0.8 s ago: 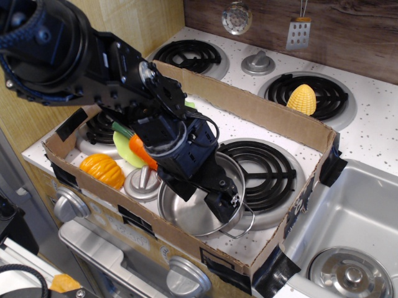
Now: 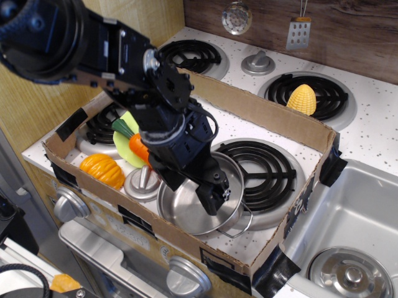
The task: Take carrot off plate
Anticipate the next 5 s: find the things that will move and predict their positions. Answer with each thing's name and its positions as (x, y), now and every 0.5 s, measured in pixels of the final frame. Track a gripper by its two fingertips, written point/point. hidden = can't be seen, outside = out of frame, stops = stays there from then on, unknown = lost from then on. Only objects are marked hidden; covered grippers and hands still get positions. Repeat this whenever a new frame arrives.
orange toy carrot: (147, 151) (147, 151) (147, 151) (147, 151) (147, 151) (147, 151) (147, 150) (147, 148) (134, 119) (150, 75) (212, 68)
black robot gripper: (173, 189)/(212, 214) (155, 158)/(201, 170) (142, 140)/(193, 129) (142, 148)/(189, 129) (133, 155)/(180, 139) (124, 162)/(170, 150) (124, 156)/(165, 146) (127, 146)/(161, 139) (117, 111)/(149, 108) (131, 66)/(164, 64) (189, 65)/(220, 58)

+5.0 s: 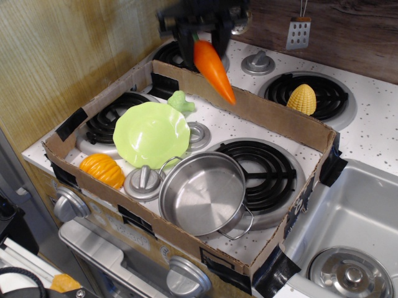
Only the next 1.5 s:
orange toy carrot: (212, 68) (234, 116) (236, 121) (235, 119)
black robot gripper: (189, 65)/(220, 58) (210, 116)/(236, 105) (217, 128)/(249, 112) (216, 123)/(251, 104)

